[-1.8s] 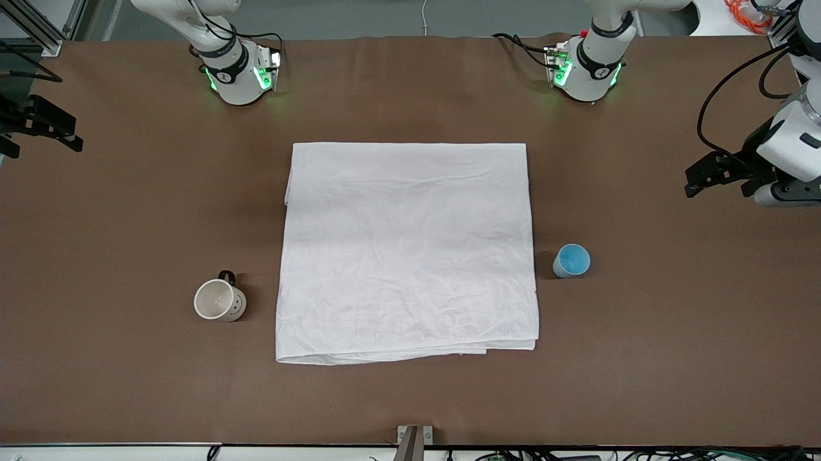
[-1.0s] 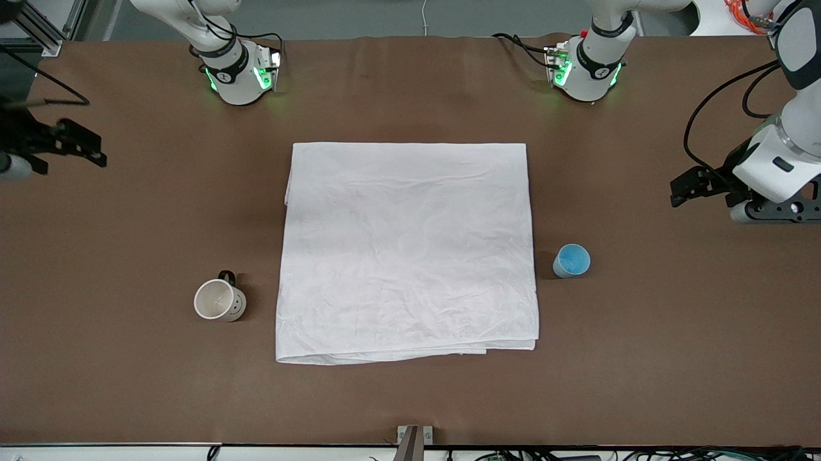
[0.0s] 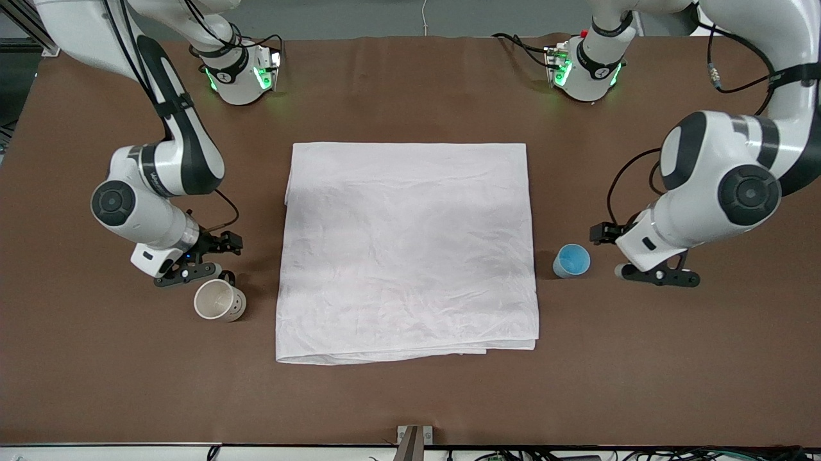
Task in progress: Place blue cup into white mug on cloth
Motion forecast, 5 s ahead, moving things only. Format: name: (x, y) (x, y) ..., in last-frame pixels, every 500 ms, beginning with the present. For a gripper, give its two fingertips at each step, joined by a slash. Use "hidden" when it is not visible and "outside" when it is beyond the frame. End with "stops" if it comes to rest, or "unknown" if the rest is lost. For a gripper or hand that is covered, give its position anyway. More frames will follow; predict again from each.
white mug: (221, 298) (221, 298) (221, 298) (222, 299) (224, 300) (222, 299) (251, 285) (334, 250) (391, 232) (405, 236) (409, 237)
robot's left gripper: (596, 242)/(637, 246) (569, 248)/(602, 253) (554, 255)/(584, 259) (546, 257)/(574, 261) (547, 257)/(568, 259) (556, 258)/(558, 259) (569, 261)/(571, 261) stops
robot's right gripper: (201, 261)/(236, 252) (207, 276)/(241, 269) (206, 284)/(240, 280) (213, 284)/(239, 282) (224, 284)/(230, 284) (225, 282)/(229, 282) (244, 267)/(248, 267) (348, 221)/(352, 222) (403, 212)/(406, 212) (403, 217)/(413, 219) (394, 202)/(426, 205)

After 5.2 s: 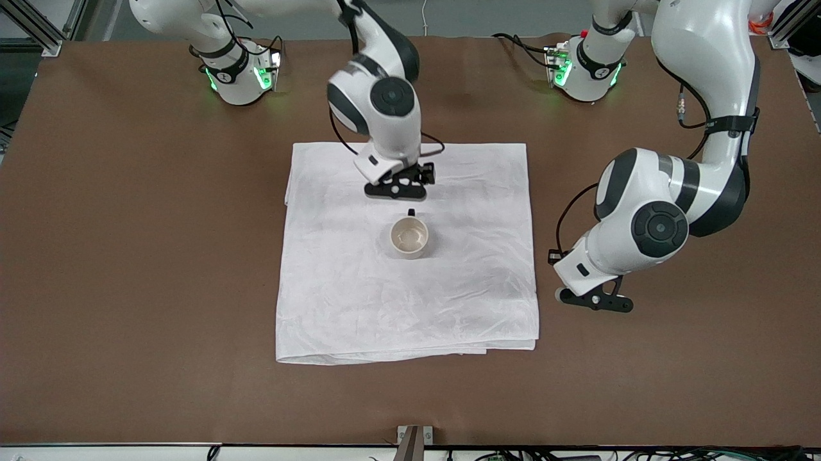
blue cup: hidden (531, 254) (482, 240) (433, 227) (411, 223) (412, 226) (414, 231) (414, 235) stops
robot's left gripper: (564, 268)/(566, 268) (507, 249)/(509, 249) (431, 230)/(433, 231) (398, 214)/(399, 215) (399, 215)/(400, 215) (403, 218)/(404, 219) (406, 223)/(407, 224) (403, 226)/(405, 228) (396, 225)/(407, 233) (429, 235)/(448, 246) (547, 265)/(597, 274)
robot's right gripper: (384, 184)/(420, 186) (265, 146)/(308, 157) (94, 168)/(141, 170) (46, 163)/(98, 156) (57, 164)/(112, 156) (49, 164)/(104, 157) (43, 163)/(98, 157) stops

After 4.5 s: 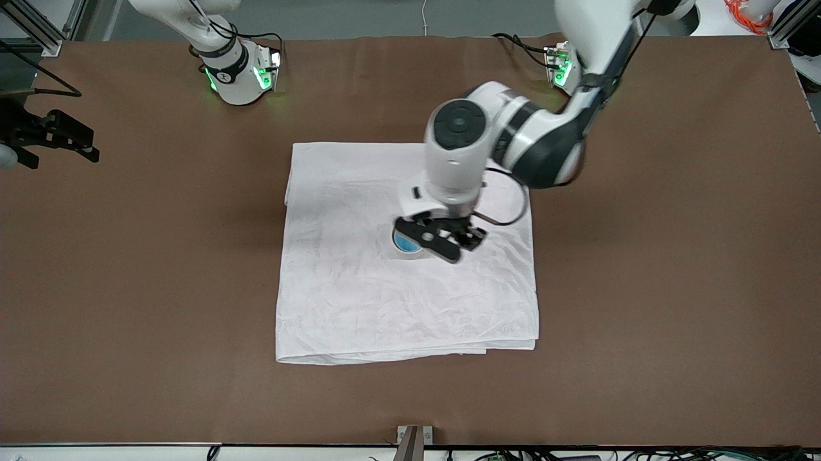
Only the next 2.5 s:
robot's left gripper: (436, 237)/(456, 248) (557, 266)/(606, 275) (684, 256)/(737, 252) (712, 234)/(769, 233) (705, 208)/(759, 206) (697, 197)/(750, 196)

